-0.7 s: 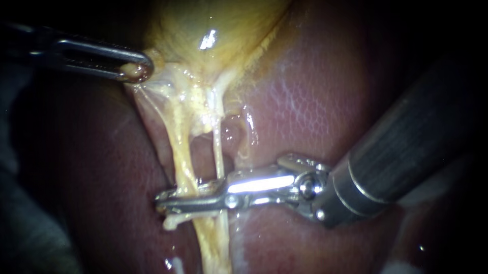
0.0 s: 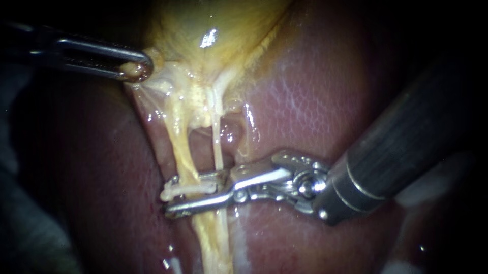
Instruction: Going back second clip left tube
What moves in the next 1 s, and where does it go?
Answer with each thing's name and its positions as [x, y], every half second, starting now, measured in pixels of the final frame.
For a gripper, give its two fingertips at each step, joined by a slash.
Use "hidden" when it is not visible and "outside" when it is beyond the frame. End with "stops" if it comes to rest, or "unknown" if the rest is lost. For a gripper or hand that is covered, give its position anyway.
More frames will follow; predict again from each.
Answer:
right gripper: [167, 182]/[166, 214] [196, 174]/[190, 215] [266, 139]/[262, 189]

